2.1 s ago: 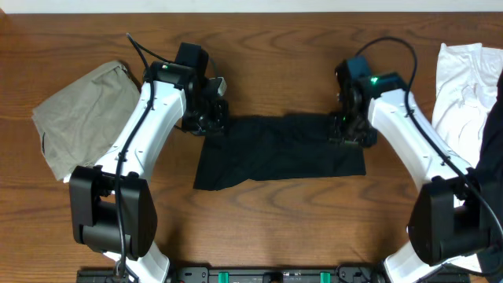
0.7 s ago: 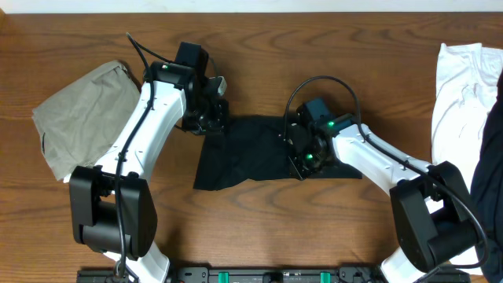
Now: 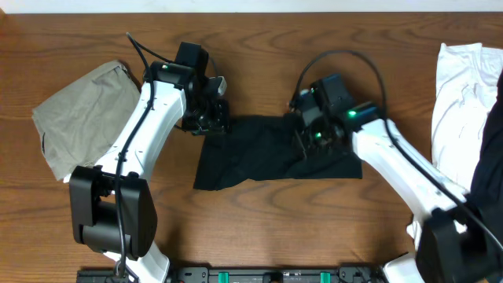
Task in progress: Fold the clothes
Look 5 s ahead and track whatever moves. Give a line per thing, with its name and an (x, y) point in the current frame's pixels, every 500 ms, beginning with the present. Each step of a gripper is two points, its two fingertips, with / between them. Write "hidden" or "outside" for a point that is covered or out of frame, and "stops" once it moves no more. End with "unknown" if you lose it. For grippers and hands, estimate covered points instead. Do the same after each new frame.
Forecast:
black garment: (277, 149) (277, 149) (277, 149) (277, 149) (277, 149) (277, 149) (279, 150) (279, 150) (241, 140) (233, 134) (254, 138)
robot's left gripper: (225, 121)/(238, 121) (225, 121)/(239, 121) (224, 121)/(240, 121) (217, 121)/(242, 121) (203, 126)/(231, 126) (216, 144)/(240, 143) (224, 145)/(238, 144) (230, 144)/(231, 144) (192, 118)/(193, 118) (194, 101)/(195, 101) (264, 107)/(266, 107)
robot's right gripper: (292, 143)/(303, 137) (302, 139)/(316, 135) (286, 151)/(299, 146) (286, 149)/(300, 145) (293, 137)/(309, 132) (293, 137)/(309, 132) (294, 138)/(309, 133) (294, 138)/(309, 133) (333, 120)/(351, 120) (336, 137)/(352, 137) (336, 140)/(351, 141)

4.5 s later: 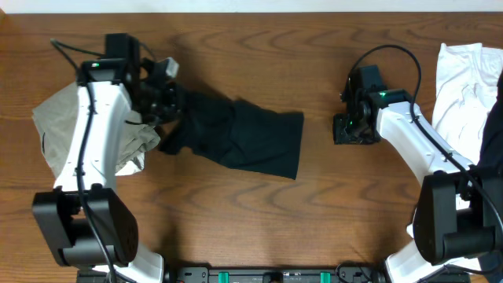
black garment: (233, 134) (254, 138) (272, 141) (272, 140) (273, 139) (270, 138) stops
robot's left gripper: (194, 101)/(195, 101) (264, 107)/(266, 107) (287, 120)/(291, 122) (290, 113)/(294, 115) (307, 133)/(310, 135) (280, 125)/(290, 129) (222, 79)/(238, 80) (238, 90)/(255, 93) (252, 90)/(267, 94) (255, 110)/(268, 114) (242, 119)/(255, 120)
robot's right gripper: (336, 137)/(352, 137) (336, 140)/(351, 141) (333, 143)/(349, 144) (327, 144)/(343, 145) (327, 144)/(343, 145) (324, 139)/(341, 140) (289, 118)/(309, 117) (285, 111)/(298, 111) (271, 109)/(283, 107) (275, 128)/(287, 128) (276, 128)/(290, 128)

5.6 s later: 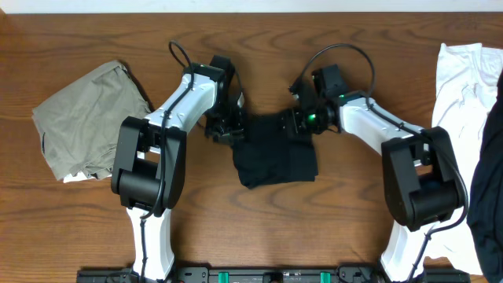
black garment: (274, 149) (262, 160) (262, 160) (262, 160) (266, 159) (271, 157) (277, 154) (281, 153) stops
robot's left gripper: (240, 138)/(252, 137) (223, 152)/(237, 150) (214, 113)/(238, 113) (221, 124)/(242, 125) (221, 147)/(240, 147) (234, 163)/(252, 158) (237, 120)/(255, 117) (257, 124)/(275, 126) (254, 140)/(272, 142) (256, 139)/(274, 142) (261, 140)/(279, 143)
robot's right gripper: (279, 128)/(296, 127) (327, 107)/(350, 107) (288, 143)/(310, 136) (276, 177)/(297, 172) (284, 169)/(306, 166) (301, 142)/(326, 139) (313, 152)/(341, 143) (298, 160)/(319, 153) (296, 170)/(310, 167) (317, 181)/(317, 181) (327, 177)/(328, 177)

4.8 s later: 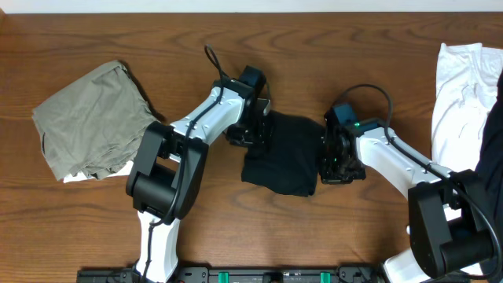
robot's left gripper: (259, 139)/(277, 142) (261, 140)/(279, 143) (261, 140)/(279, 143) (261, 141)/(279, 144) (261, 141)/(279, 144) (261, 141)/(279, 144) (246, 129)/(269, 132) (243, 119)/(266, 122) (252, 133)/(272, 133) (275, 139)/(290, 138) (280, 138)/(281, 138)
robot's right gripper: (330, 182)/(331, 182) (308, 152)/(325, 152) (315, 160)/(320, 160) (337, 156)/(339, 157) (317, 130)/(324, 130) (308, 151)/(315, 150) stops

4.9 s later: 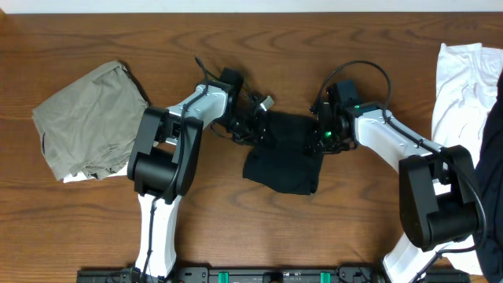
black garment: (284, 153) (258, 141) (180, 104) (135, 96) (108, 103) (96, 112) (89, 118) stops
robot's left gripper: (280, 138)/(281, 138) (249, 123)/(251, 123) (178, 87)/(180, 87) (129, 68)/(130, 68) (72, 83)/(74, 83) (58, 94)/(77, 83) (55, 95)/(74, 84) (52, 97)/(74, 83) (59, 101)/(75, 91) (52, 104)/(57, 100) (21, 129)/(35, 113)
robot's right gripper: (306, 150)/(315, 150) (332, 134)/(349, 135) (349, 127)/(369, 127) (350, 131)/(371, 131) (351, 134)/(372, 134) stops

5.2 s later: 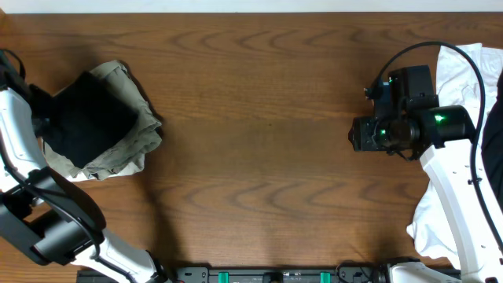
robot's left gripper: (33, 114)/(48, 98) (36, 112)/(50, 96) (40, 113)/(53, 98) (47, 122)/(64, 101) (31, 107)/(59, 80) (40, 50)/(83, 31) (135, 56)/(179, 53) (132, 96)/(178, 96) (141, 137)/(185, 137) stops
robot's right gripper: (351, 135)/(372, 135) (351, 135)/(373, 135) (351, 138)/(373, 138) (351, 139)/(373, 139) (350, 136)/(374, 136) (341, 123)/(381, 122) (342, 106)/(383, 104) (363, 137)/(409, 135) (369, 188)/(412, 194) (370, 198)/(413, 204) (383, 199)/(427, 206)

